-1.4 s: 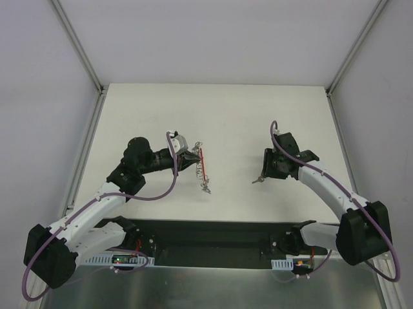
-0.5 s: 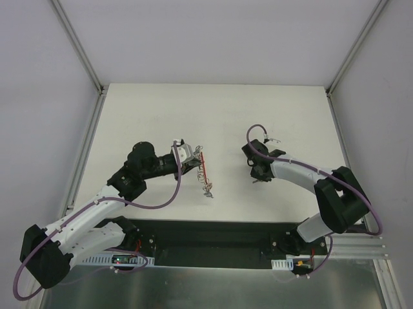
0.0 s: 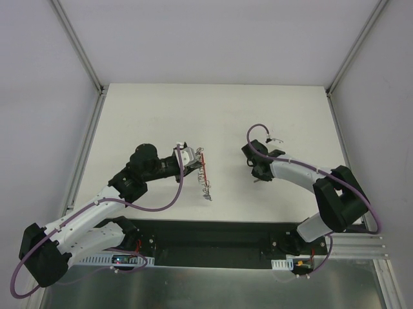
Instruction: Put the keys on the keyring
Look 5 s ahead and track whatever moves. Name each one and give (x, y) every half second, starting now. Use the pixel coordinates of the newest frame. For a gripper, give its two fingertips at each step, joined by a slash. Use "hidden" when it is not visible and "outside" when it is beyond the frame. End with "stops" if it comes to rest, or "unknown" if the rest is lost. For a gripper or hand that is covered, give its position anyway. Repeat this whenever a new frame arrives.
red keyring holder with metal rings: (203, 173) (203, 173) (203, 173) (204, 173) (206, 174) (208, 175) (212, 174) (208, 174) (189, 176) (185, 178) (182, 181)
silver key with black tag: (259, 179) hidden hidden hidden hidden (245, 164) (244, 172) (245, 183) (254, 195) (240, 194) (229, 193)
robot's left gripper: (203, 163)/(203, 164) (203, 164)/(204, 164) (203, 164)/(203, 164) (203, 163)/(203, 164) (203, 163)/(203, 164) (206, 167)/(206, 167) (215, 165)/(215, 165) (208, 165)/(208, 165) (186, 167)/(186, 168) (180, 171)/(180, 171) (180, 172)/(180, 172)
robot's right gripper: (261, 174)/(264, 175) (262, 176)/(265, 177) (261, 175)/(263, 175) (264, 175)/(265, 175) (267, 175)/(267, 175) (256, 162)/(256, 162) (246, 171)/(246, 171) (249, 183)/(249, 183) (257, 194)/(257, 194) (236, 190)/(236, 190) (228, 189)/(228, 188)

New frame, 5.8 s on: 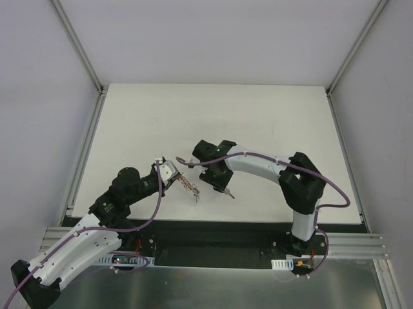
silver key with black tag: (228, 192) (223, 191) (222, 192) (221, 193) (220, 194) stops
robot's right gripper: (222, 189)/(225, 184) (223, 187)/(228, 184) (222, 187)/(226, 185) (224, 190)/(227, 189) (221, 191)/(223, 189) (218, 186)/(220, 184) (219, 191)/(222, 189) (220, 191)/(222, 189) (222, 191)/(225, 190) (222, 192)/(224, 191) (222, 193)/(222, 193)

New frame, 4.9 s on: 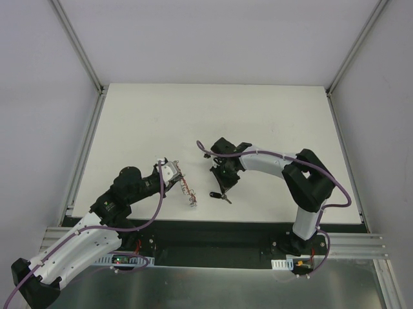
silver key with black tag: (220, 197) (221, 193) (222, 188) (216, 181) (216, 181) (216, 181) (217, 181) (219, 181) (235, 182) (256, 184) (250, 183)
robot's right gripper: (223, 192)/(223, 192) (225, 184)/(225, 184) (226, 178)/(226, 178) (221, 174)/(221, 174) (221, 173)/(223, 172) (221, 174)/(224, 171) (219, 178)/(221, 174) (218, 176)/(218, 176) (234, 179)/(234, 179) (258, 181)/(258, 181) (231, 178)/(231, 178)

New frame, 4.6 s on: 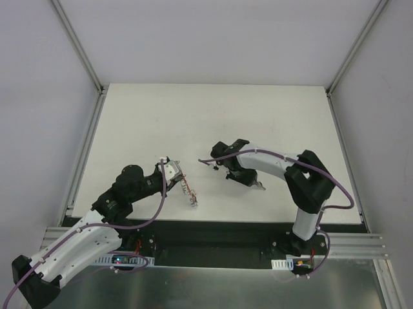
silver key with black tag: (257, 184) (248, 183) (238, 182) (236, 182) (236, 182) (236, 183) (239, 183) (241, 183) (243, 183) (244, 181) (238, 171)
robot's right gripper: (255, 182)/(255, 182) (229, 179)/(229, 179) (224, 180)/(225, 176) (230, 180)/(232, 175) (226, 183)/(228, 179) (228, 183)/(229, 179) (230, 182)/(230, 180) (232, 181)/(233, 179) (235, 179)/(235, 177) (237, 178)/(237, 178) (239, 169)/(239, 169)

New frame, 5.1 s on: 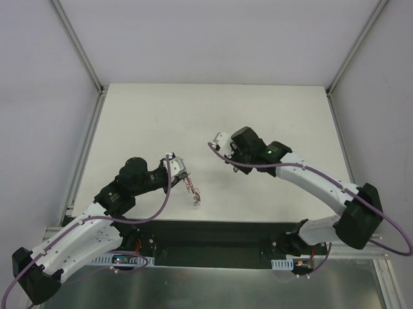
red keyring holder with metal rings: (189, 183) (211, 168) (218, 172) (222, 174) (223, 172) stops
robot's left gripper: (188, 173)/(188, 174) (210, 158)/(210, 159) (221, 163)/(221, 163) (225, 165)/(225, 165) (227, 163)/(227, 163) stops

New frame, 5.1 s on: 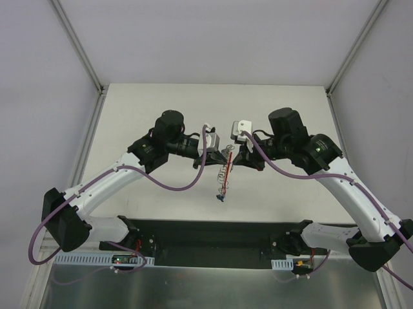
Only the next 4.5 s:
red keyring holder with metal rings: (225, 172) (225, 172) (225, 172) (226, 172) (226, 172) (227, 170) (226, 168) (225, 170) (227, 176) (230, 182)
robot's left gripper: (229, 162)/(228, 162) (229, 162)/(228, 162) (229, 162)/(229, 162) (230, 162)/(229, 163) (230, 161)/(230, 162) (230, 158)/(230, 158) (229, 155)/(229, 156) (223, 154)/(224, 158) (218, 152)/(220, 162) (227, 160)/(226, 167)

